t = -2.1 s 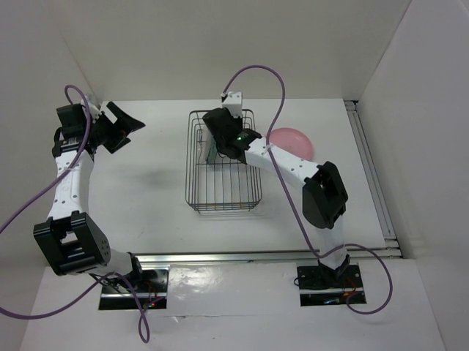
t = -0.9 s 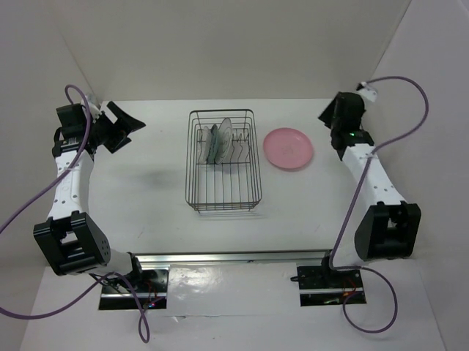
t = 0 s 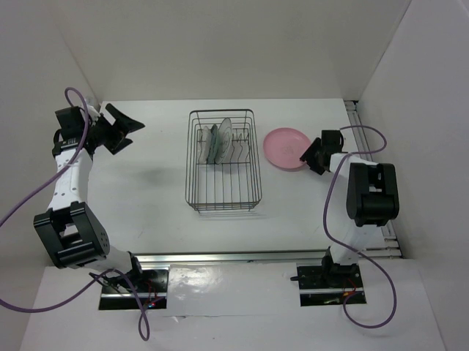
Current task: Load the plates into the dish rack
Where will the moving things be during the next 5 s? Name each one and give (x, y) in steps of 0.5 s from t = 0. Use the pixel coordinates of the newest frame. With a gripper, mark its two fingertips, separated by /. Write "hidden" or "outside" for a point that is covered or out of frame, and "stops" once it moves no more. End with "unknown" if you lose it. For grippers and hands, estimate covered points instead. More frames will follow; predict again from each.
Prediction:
pink plate: (288, 148) (288, 148) (294, 145) (281, 108) (277, 109) (269, 118) (259, 115) (253, 119) (261, 113) (275, 94) (266, 57)
robot's right gripper: (301, 159)/(311, 167) (308, 160)/(309, 160) (316, 152)/(316, 152) (314, 112)/(314, 112) (292, 112)/(293, 112) (285, 118)/(285, 117) (272, 113)/(272, 113) (265, 116)/(265, 116) (277, 105)/(277, 105) (293, 84)/(293, 84) (315, 56)/(315, 56)

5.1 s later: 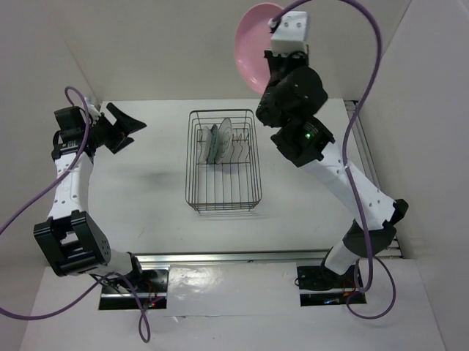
pink plate: (265, 49) (252, 93) (269, 107) (271, 118) (260, 123) (258, 126) (258, 123) (257, 122) (256, 123) stops
robot's right gripper: (303, 52)/(303, 52) (270, 88)/(270, 88) (303, 96)/(303, 96) (296, 110)/(296, 110) (282, 109)/(282, 109) (276, 113)/(276, 113) (273, 112)/(273, 112) (272, 112)/(272, 112) (269, 114)/(269, 114) (268, 114)/(268, 114) (264, 116)/(265, 115)

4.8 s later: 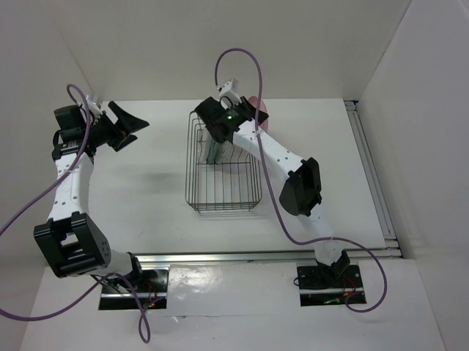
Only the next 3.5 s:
pink plate: (255, 124) (254, 125) (253, 126) (250, 128) (247, 133) (245, 136) stops
robot's right gripper: (267, 115)/(267, 115) (263, 116)/(264, 116) (260, 119)/(261, 118) (255, 122)/(259, 120) (251, 127)/(258, 123) (247, 134)/(256, 129) (243, 135)/(254, 130) (225, 124)/(248, 116)

